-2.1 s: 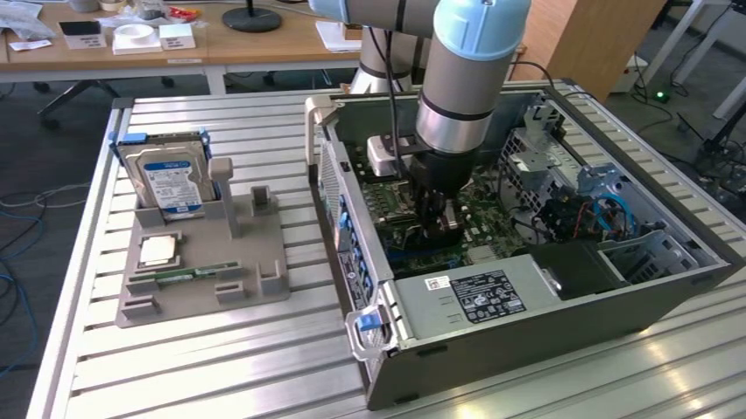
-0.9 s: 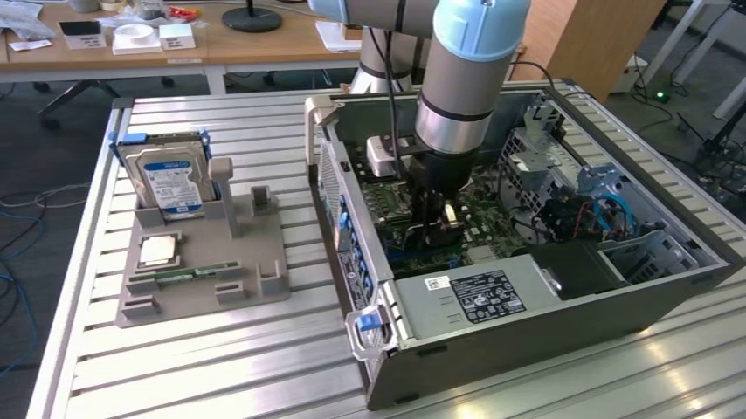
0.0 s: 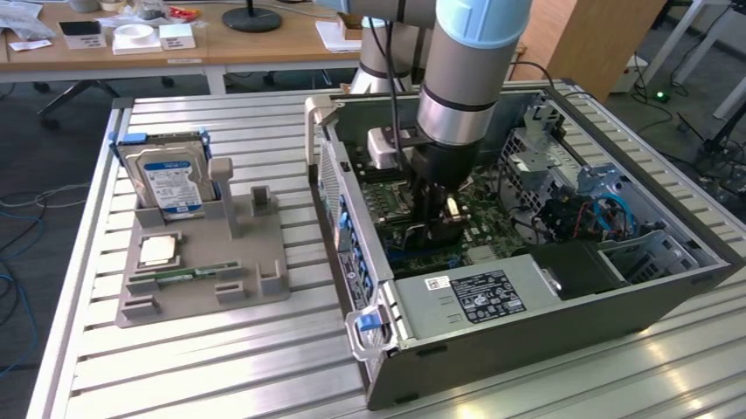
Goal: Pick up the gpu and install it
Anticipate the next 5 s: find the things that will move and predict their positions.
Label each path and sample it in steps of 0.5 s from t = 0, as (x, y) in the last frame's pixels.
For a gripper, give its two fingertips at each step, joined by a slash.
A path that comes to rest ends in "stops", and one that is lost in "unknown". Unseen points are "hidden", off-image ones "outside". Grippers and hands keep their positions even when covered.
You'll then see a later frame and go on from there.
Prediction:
gripper: (418, 222)/(427, 244) (419, 217)/(429, 240) (419, 216)/(429, 239) (419, 216)/(429, 238) (419, 216)/(429, 238) (419, 216)/(430, 238) (419, 216)/(430, 238) (420, 216)/(430, 239) (420, 216)/(430, 238) (420, 213)/(431, 235) (422, 208)/(433, 230)

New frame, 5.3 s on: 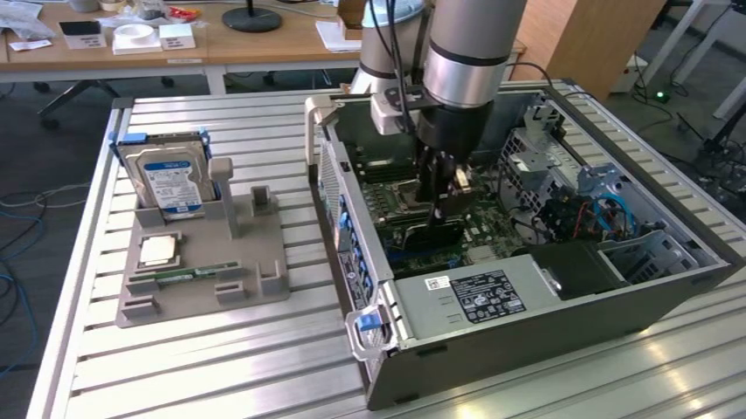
gripper: (423, 203)/(434, 226) (426, 195)/(437, 217) (428, 187)/(439, 209) (430, 179)/(442, 202) (432, 172)/(444, 194) (432, 172)/(444, 194) (432, 172)/(444, 194) (432, 172)/(444, 194) (434, 177)/(442, 190) (437, 183)/(438, 184) (438, 183)/(438, 184)

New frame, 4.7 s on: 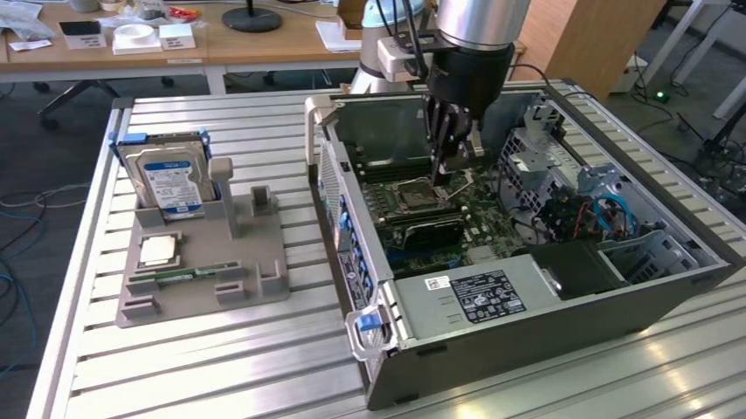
gripper: (438, 183)/(438, 184) (438, 183)/(438, 184) (437, 187)/(437, 187) (435, 192)/(435, 192) (434, 197)/(434, 197) (432, 202)/(432, 202) (432, 202)/(432, 203) (431, 201)/(431, 202) (429, 204)/(430, 205) (428, 209)/(428, 209) (427, 211)/(427, 211)

